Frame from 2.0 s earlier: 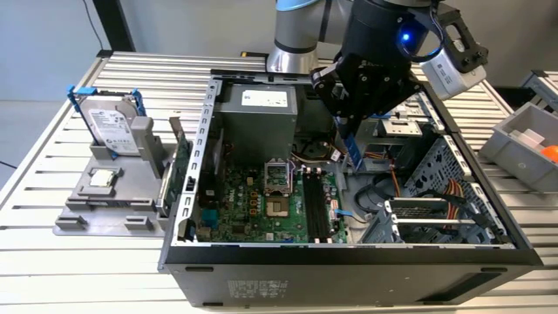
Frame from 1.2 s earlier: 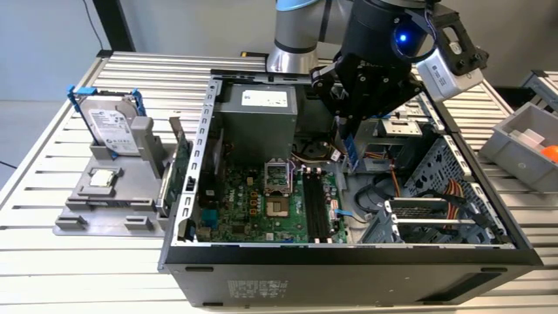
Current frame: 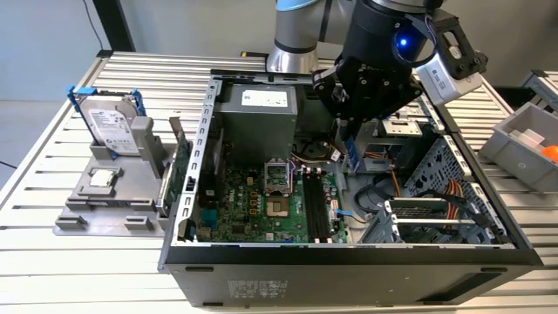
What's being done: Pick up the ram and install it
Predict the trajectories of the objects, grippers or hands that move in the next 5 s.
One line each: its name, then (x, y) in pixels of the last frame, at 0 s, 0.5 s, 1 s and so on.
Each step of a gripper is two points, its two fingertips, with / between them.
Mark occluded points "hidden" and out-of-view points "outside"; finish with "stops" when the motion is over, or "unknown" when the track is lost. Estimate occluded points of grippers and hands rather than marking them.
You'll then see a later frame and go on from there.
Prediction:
blue RAM stick: (347, 138) (349, 139) (350, 140) (350, 140) (350, 142) (350, 143) (349, 144) (349, 146) stops
gripper: (346, 136)/(346, 136) (348, 137)/(348, 137) (349, 139)/(349, 139) (349, 139)/(349, 139) (349, 139)/(349, 139) (349, 141)/(349, 141) (348, 142)/(348, 142) (348, 143)/(348, 143) stops

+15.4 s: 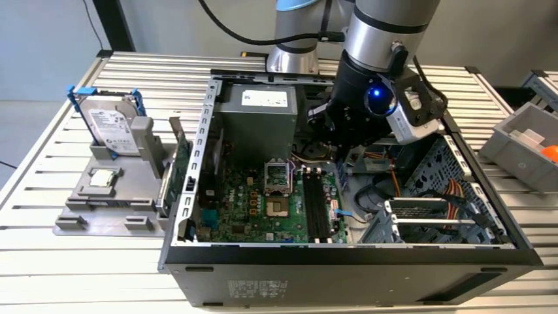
blue RAM stick: (338, 162) (337, 165) (335, 168) (334, 171) (333, 174) (333, 176) (333, 179) (333, 183) (332, 186) (332, 189) (332, 193)
gripper: (338, 158)/(338, 158) (337, 160)/(337, 160) (335, 163)/(335, 163) (333, 166)/(333, 166) (332, 169)/(332, 169) (332, 171)/(332, 171) (332, 174)/(332, 174) (331, 178)/(331, 178) (331, 181)/(331, 181) (331, 184)/(331, 184) (331, 188)/(331, 188)

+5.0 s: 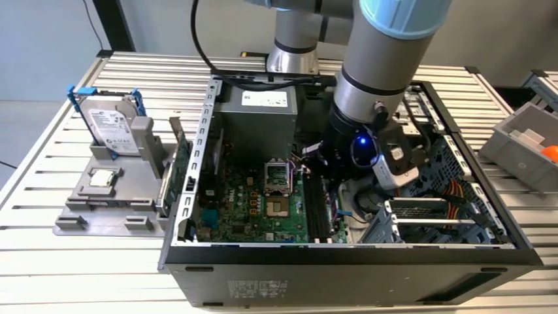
blue RAM stick: (332, 193) (332, 195) (331, 197) (331, 199) (330, 201) (330, 204) stops
gripper: (331, 188)/(331, 188) (330, 190)/(330, 190) (330, 192)/(330, 192) (329, 195)/(329, 195) (329, 197)/(329, 197) (328, 198)/(328, 198) stops

